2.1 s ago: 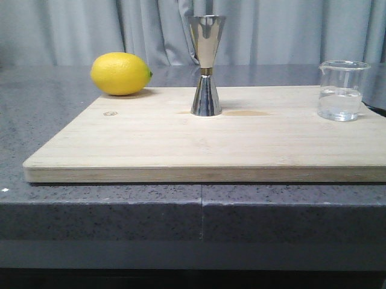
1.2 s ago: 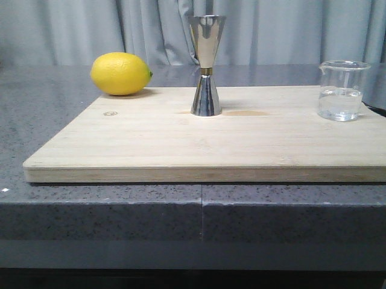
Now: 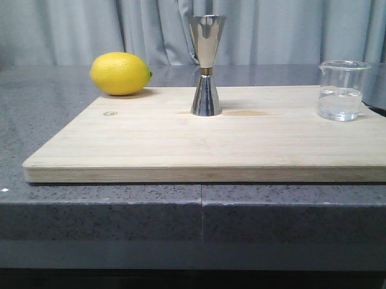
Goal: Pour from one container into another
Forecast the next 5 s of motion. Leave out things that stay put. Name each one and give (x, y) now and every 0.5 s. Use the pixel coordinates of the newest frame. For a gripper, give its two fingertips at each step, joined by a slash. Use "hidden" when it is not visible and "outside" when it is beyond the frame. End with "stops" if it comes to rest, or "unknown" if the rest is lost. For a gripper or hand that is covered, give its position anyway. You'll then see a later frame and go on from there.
steel double-cone jigger: (206, 66) (206, 66) (206, 66) (206, 66) (206, 66) (206, 66) (206, 66) (207, 66) (209, 66) (212, 56) (217, 49)
robot's left gripper: outside outside outside outside (113, 5)/(151, 9) (173, 54)/(208, 64) (191, 68)/(223, 73) (216, 80)/(246, 86) (221, 85)/(238, 88) (225, 85)/(235, 87) (229, 58)/(240, 59)

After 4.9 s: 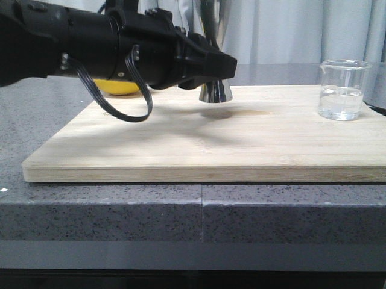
steel double-cone jigger: (215, 49) (226, 48) (229, 49) (229, 50) (230, 50) (230, 51) (231, 52) (232, 53) (232, 54) (233, 54) (235, 55)
small glass beaker: (343, 90) (343, 90) (343, 90) (341, 90) (340, 89) (340, 89) (339, 89) (339, 89) (340, 87) (340, 72) (337, 34)
robot's left gripper: (228, 63)/(238, 64) (239, 69)/(249, 70) (241, 70)/(251, 71) (241, 71)/(252, 72) (242, 71)/(252, 72) (242, 71)/(252, 72) (243, 73)/(253, 75) (243, 75)/(253, 77) (243, 75)/(253, 77) (244, 75)/(254, 77) (245, 78)/(254, 80)
robot's right gripper: outside (380, 94)/outside (332, 100)/(368, 99) (318, 99)/(353, 98) (333, 90)/(368, 89) (326, 75)/(361, 75) (315, 93)/(348, 92) (312, 93)/(345, 93) (315, 92)/(342, 91) (312, 84)/(339, 83) (311, 1)/outside

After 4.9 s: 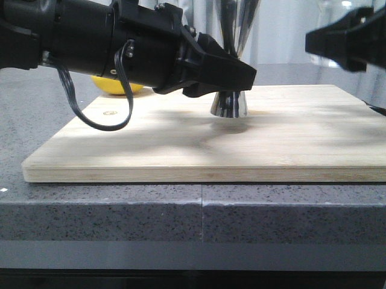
steel double-cone jigger: (234, 56) (238, 51) (244, 49) (250, 50) (253, 51) stops
robot's left gripper: (245, 78)/(254, 80) (251, 70)/(261, 72) (258, 68)/(268, 69) (262, 74)/(271, 76) (266, 72)/(275, 74) stops
robot's right gripper: (310, 28)/(337, 23) outside outside outside outside outside outside outside outside outside outside

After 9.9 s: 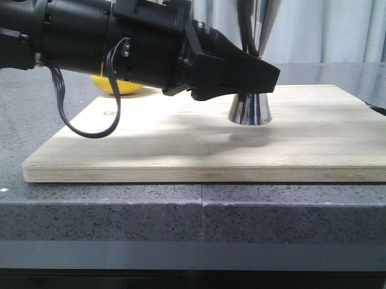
small glass beaker: hidden hidden (319, 8) (303, 41) (301, 55) (299, 69) (299, 72) (299, 72) (302, 73) stops
robot's right gripper: outside outside (299, 6)/outside (280, 55)/(299, 48) (282, 64)/(300, 59) (278, 78)/(296, 74) (278, 78)/(296, 74) (279, 78)/(297, 74) (281, 81)/(299, 77) (280, 85)/(303, 80) (277, 75)/(305, 71)

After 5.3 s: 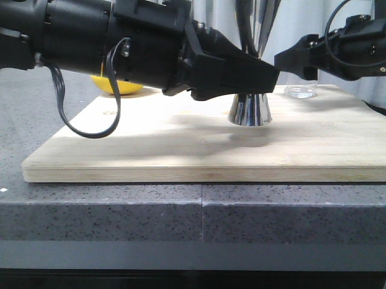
steel double-cone jigger: (255, 56) (241, 56) (197, 47) (176, 42) (176, 48) (176, 59) (177, 66) stops
robot's left gripper: (267, 78)/(276, 80) (250, 75)/(258, 77) (203, 62)/(209, 63) (191, 59)/(197, 59) (190, 62)/(196, 63) (190, 76)/(197, 78) (191, 82)/(197, 84) (192, 82)/(198, 83) (192, 82)/(198, 83) (190, 84)/(201, 87) (187, 88)/(201, 93)
robot's right gripper: (278, 58)/(306, 55) outside outside outside stops

